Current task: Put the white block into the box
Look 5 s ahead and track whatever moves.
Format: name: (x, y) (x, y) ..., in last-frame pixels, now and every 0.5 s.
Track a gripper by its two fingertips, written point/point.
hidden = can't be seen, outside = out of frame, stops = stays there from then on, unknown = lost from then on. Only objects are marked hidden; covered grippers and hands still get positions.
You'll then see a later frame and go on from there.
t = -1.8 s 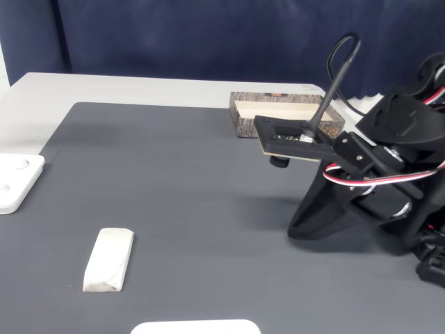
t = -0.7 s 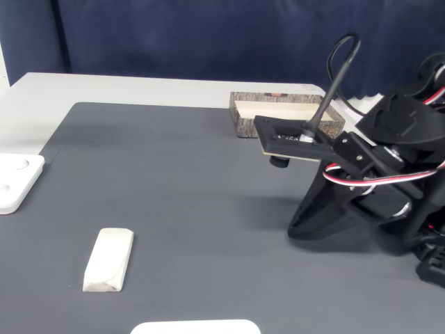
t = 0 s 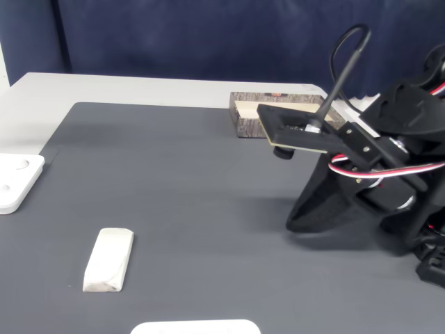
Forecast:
gripper: (310, 243)/(310, 243) (291, 234)/(291, 234) (269, 216)/(269, 216) (257, 203)/(257, 203) (263, 193)/(263, 193) (260, 204)/(260, 204) (246, 214)/(246, 214) (199, 220)/(199, 220) (172, 245)/(172, 245) (142, 270)/(142, 270) (125, 260)/(125, 260)

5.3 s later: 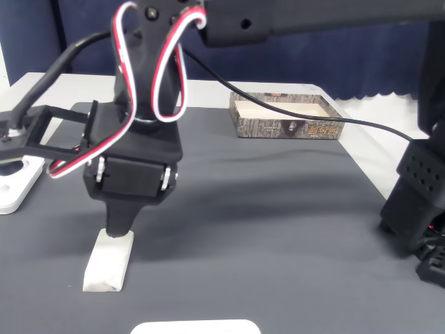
gripper: (135, 258)/(135, 258) (125, 257)/(125, 257) (121, 257)/(121, 257) (127, 256)/(127, 256) (134, 256)/(134, 256) (126, 248)/(126, 248) (130, 248)/(130, 248) (138, 243)/(137, 238) (130, 244)/(129, 236) (128, 242)/(128, 242) (123, 245)/(123, 245)

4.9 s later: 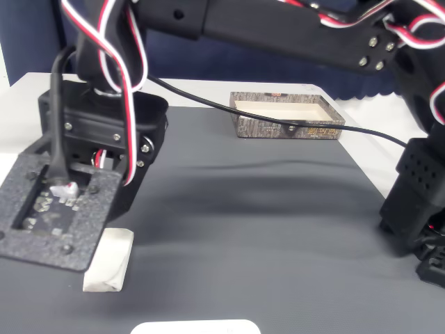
gripper: (124, 244)/(124, 243) (123, 249)/(123, 249) (126, 260)/(126, 259) (122, 261)/(121, 233) (104, 260)/(105, 222) (98, 256)/(99, 215) (98, 265)/(98, 228) (106, 266)/(105, 223) (106, 265)/(106, 216) (105, 266)/(105, 220) (108, 272)/(108, 227)

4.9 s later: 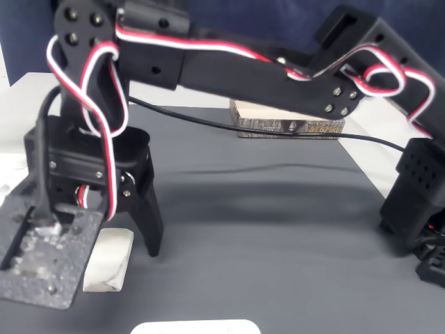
white block: (108, 260) (108, 260) (107, 260) (104, 259) (102, 259) (100, 258) (106, 242) (119, 203) (141, 162) (199, 115) (256, 68)
gripper: (104, 268)/(105, 223) (107, 276)/(107, 232) (108, 277)/(108, 238) (110, 278)/(110, 247) (112, 277)/(112, 259) (112, 277)/(112, 261) (114, 262)/(113, 246) (124, 208)/(120, 194) (155, 180)/(146, 169) (207, 116)/(200, 107) (257, 71)/(257, 65)

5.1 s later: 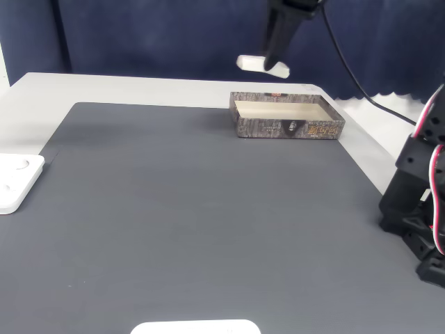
white block: (263, 66) (286, 81) (281, 92) (283, 98) (285, 103) (285, 109) (279, 113) stops
gripper: (264, 67)/(266, 62) (280, 76)/(287, 74) (275, 87)/(283, 85) (276, 97)/(284, 96) (275, 98)/(283, 97) (277, 98)/(292, 96) (270, 94)/(294, 91) (255, 86)/(256, 86) (243, 107)/(243, 107) (250, 175)/(250, 175) (283, 206)/(283, 206)

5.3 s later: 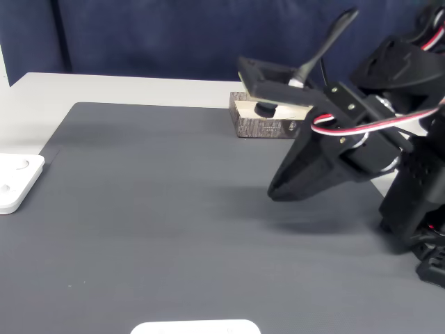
gripper: (291, 213)/(291, 213) (291, 215)/(291, 215) (303, 234)/(303, 234) (306, 240)/(306, 240) stops

